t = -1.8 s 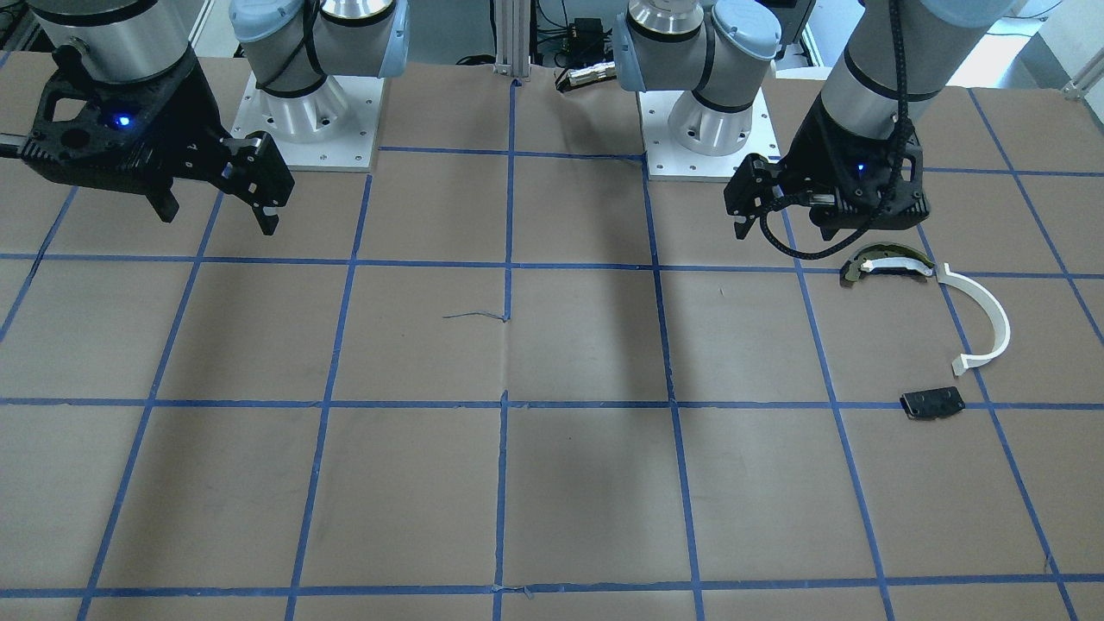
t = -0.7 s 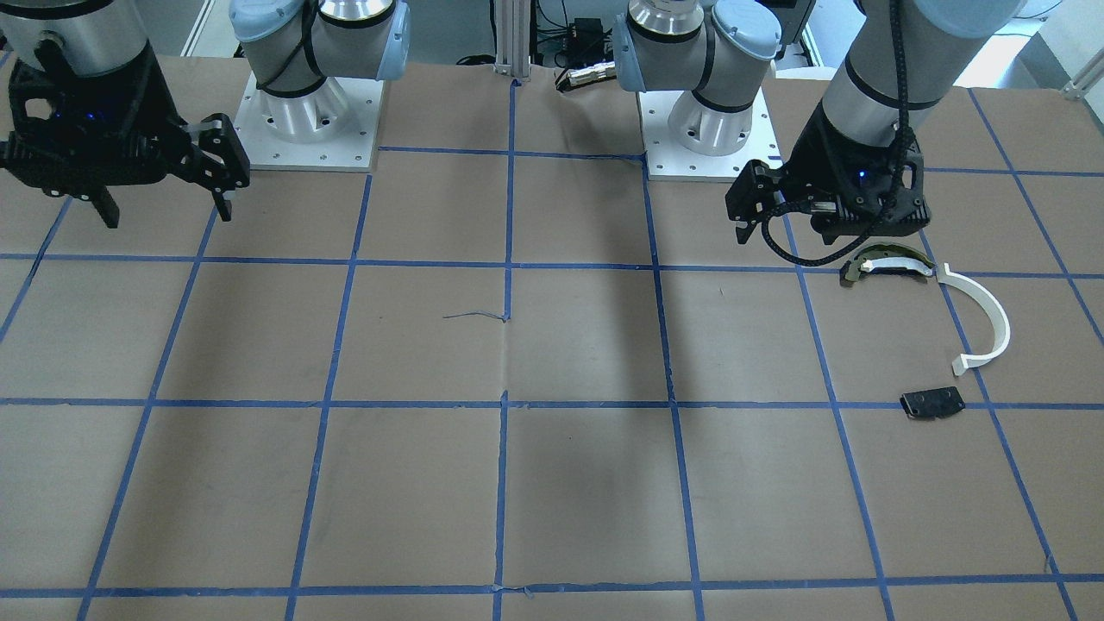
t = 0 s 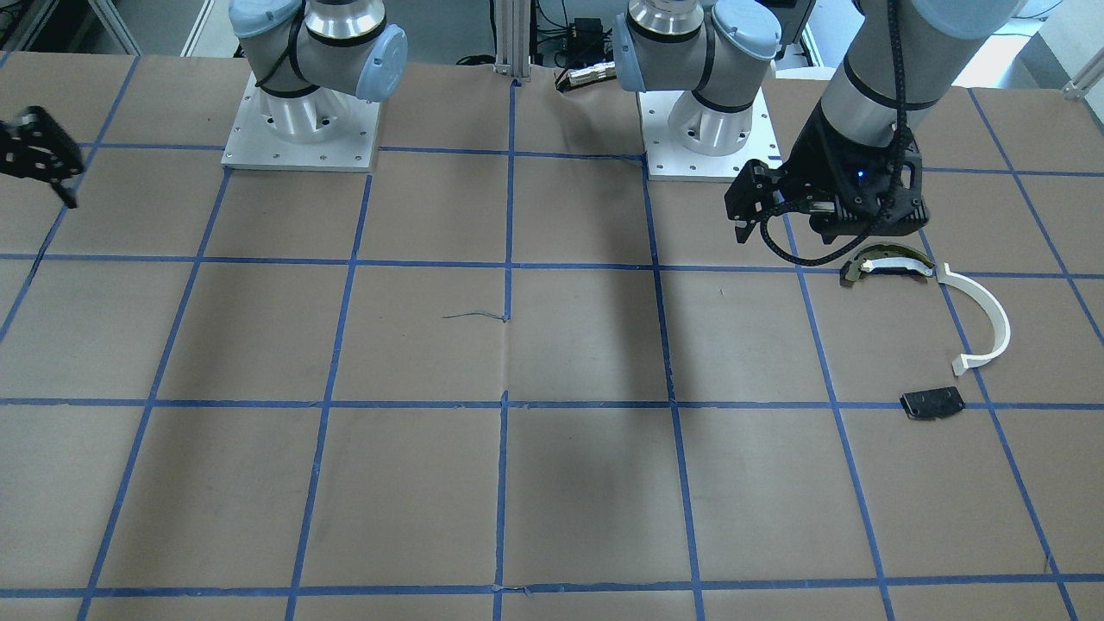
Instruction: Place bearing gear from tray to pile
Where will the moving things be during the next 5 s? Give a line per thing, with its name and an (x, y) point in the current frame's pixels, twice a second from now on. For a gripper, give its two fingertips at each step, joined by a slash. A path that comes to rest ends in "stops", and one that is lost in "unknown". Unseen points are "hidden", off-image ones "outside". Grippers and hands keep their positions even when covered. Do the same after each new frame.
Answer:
robot's right gripper: (10, 198)/outside outside outside outside outside outside outside outside outside outside (127, 231)/(111, 232)

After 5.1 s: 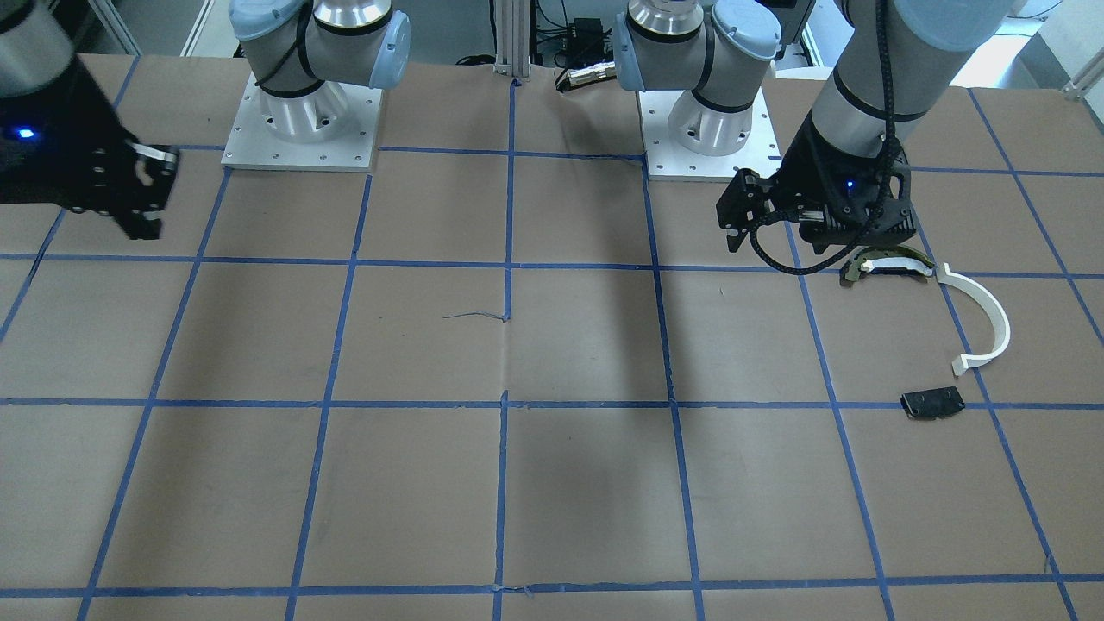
robot's left gripper: (808, 249)/(732, 247) (805, 252)/(729, 250) (810, 256)/(734, 254) (810, 257)/(734, 255) (809, 262)/(734, 260) (760, 303)/(687, 299) (647, 340)/(579, 326) (573, 362)/(512, 343) (550, 382)/(494, 361) (539, 375)/(485, 354) (528, 372)/(491, 357)
robot's right gripper: (156, 233)/(141, 233) (408, 270)/(396, 270) (518, 308)/(508, 308) (525, 315)/(501, 317) (473, 296)/(397, 305) (199, 264)/(95, 274) outside outside outside outside outside

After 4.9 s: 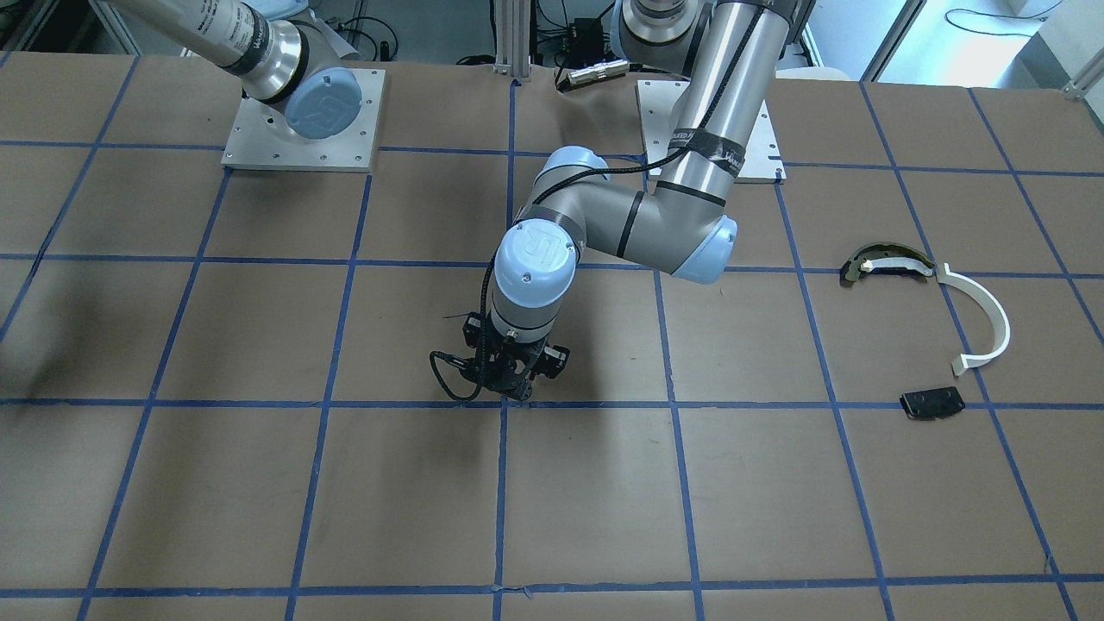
robot's left gripper: (530, 373)/(490, 356) (527, 372)/(493, 358) (520, 370)/(499, 361) (526, 374)/(511, 368) (659, 410)/(642, 406) (877, 396)/(860, 395) (942, 350)/(928, 351) (946, 334)/(933, 336) (941, 335)/(929, 337) (961, 335)/(924, 341) (990, 348)/(933, 353)
robot's right gripper: outside outside outside outside outside outside (142, 251)/(126, 267) (368, 273)/(351, 285) (510, 321)/(493, 329) (528, 327)/(506, 337) (510, 305)/(444, 331)

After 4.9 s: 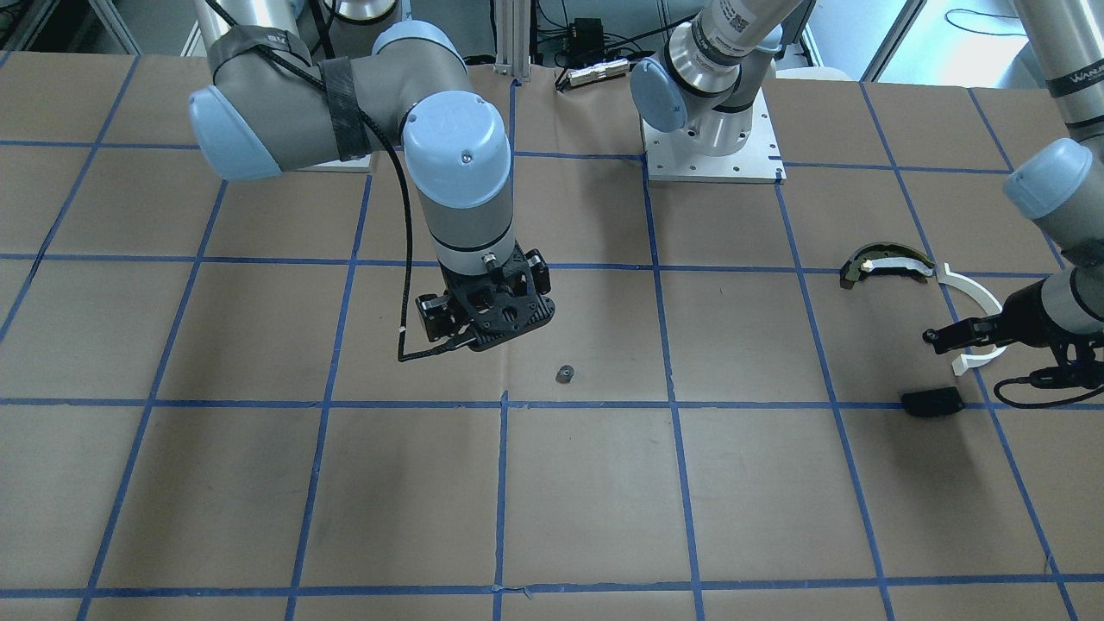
robot's left gripper: (986, 343)/(932, 349) (917, 386)/(850, 383) (739, 397)/(673, 392) (628, 391)/(565, 379) (598, 388)/(539, 374) (595, 384)/(538, 371) (593, 381)/(543, 370) (591, 375)/(548, 365) (577, 375)/(562, 372) (657, 391)/(640, 389) (877, 388)/(860, 387)
robot's right gripper: (519, 312)/(458, 337) (410, 266)/(327, 286) (302, 210)/(210, 218) (290, 218)/(199, 222) (280, 228)/(191, 229) (287, 231)/(197, 231) stops

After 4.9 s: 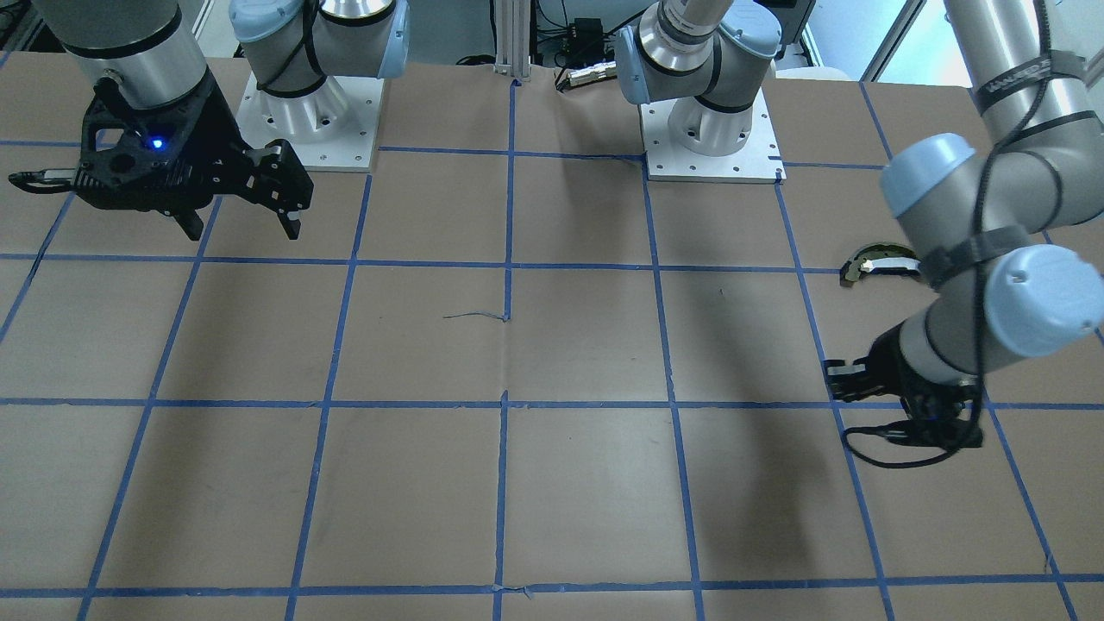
robot's left gripper: (844, 392)/(827, 391) (933, 353)/(919, 354) (931, 333)/(918, 334) (928, 331)/(915, 333) (930, 332)/(916, 333) (960, 333)/(918, 337) (992, 345)/(924, 346) (919, 311)/(841, 312) (822, 277)/(741, 271) (811, 274)/(730, 267) (813, 274)/(733, 267)

